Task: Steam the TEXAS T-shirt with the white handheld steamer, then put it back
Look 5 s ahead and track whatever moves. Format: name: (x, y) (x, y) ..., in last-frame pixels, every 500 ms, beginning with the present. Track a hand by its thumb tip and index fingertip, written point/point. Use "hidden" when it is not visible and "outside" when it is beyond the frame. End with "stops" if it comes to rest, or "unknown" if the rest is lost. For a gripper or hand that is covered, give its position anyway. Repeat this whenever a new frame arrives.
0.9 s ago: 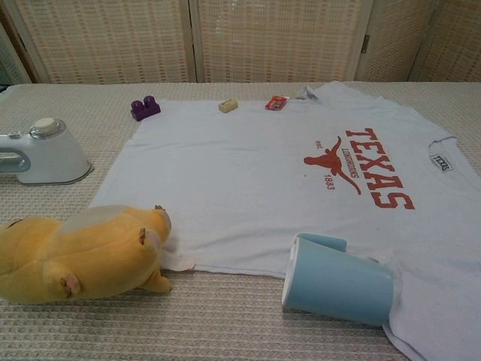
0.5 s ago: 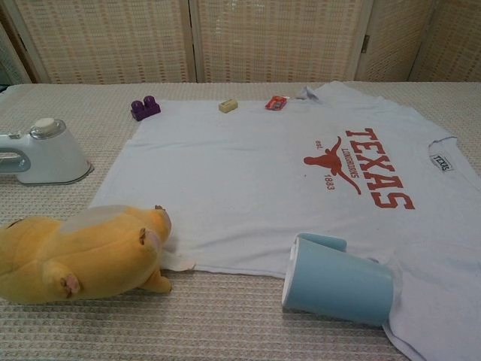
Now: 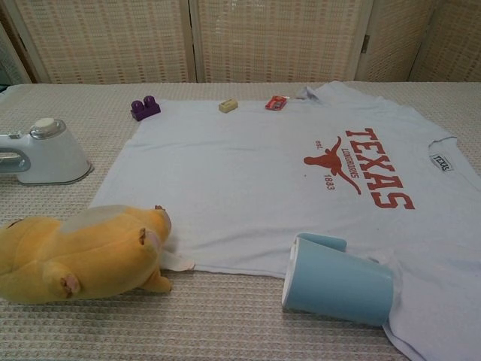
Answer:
white handheld steamer: (38, 152) (38, 152) (38, 152) (38, 152) (40, 151) (45, 132) (99, 109) (171, 146) (169, 148) (123, 118) (167, 116)
left robot hand: outside (0, 141)/(14, 100) (4, 149)/(17, 113) (11, 157)/(18, 127) (22, 158)/(21, 132) (30, 135)/(33, 112) (87, 113)/(95, 85) (160, 143)/(168, 117) (159, 148)/(165, 122) (113, 125)/(114, 97) (158, 122)/(158, 94)
right robot hand: outside outside outside outside outside outside (479, 217)/(425, 189) (460, 240)/(401, 217) (458, 245)/(398, 223) (458, 245)/(399, 222) (464, 244)/(405, 221)

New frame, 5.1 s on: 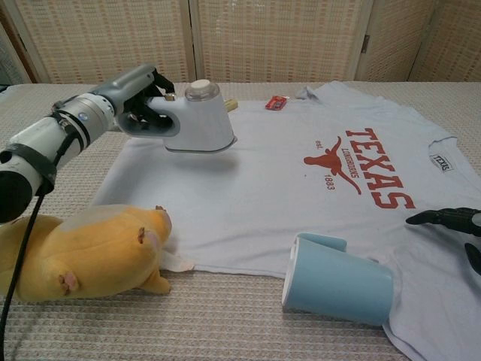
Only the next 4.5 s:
white handheld steamer: (181, 117) (207, 148) (141, 129) (114, 99) (189, 151) (151, 150) (100, 131) (72, 135) (66, 140) (67, 143)
left robot hand: (172, 123)/(172, 95) (198, 148)/(200, 123) (131, 132)/(128, 107) (105, 108)/(100, 80) (178, 150)/(184, 124) (141, 152)/(147, 126) (92, 136)/(92, 109) (64, 140)/(64, 113) (51, 139)/(51, 82) outside
right robot hand: (466, 244)/(406, 220) (468, 244)/(408, 221) (466, 246)/(407, 223) (464, 249)/(406, 226) (474, 252)/(413, 227) (472, 250)/(410, 227) (475, 239)/(416, 215) (479, 218)/(427, 192) (479, 187)/(457, 157) outside

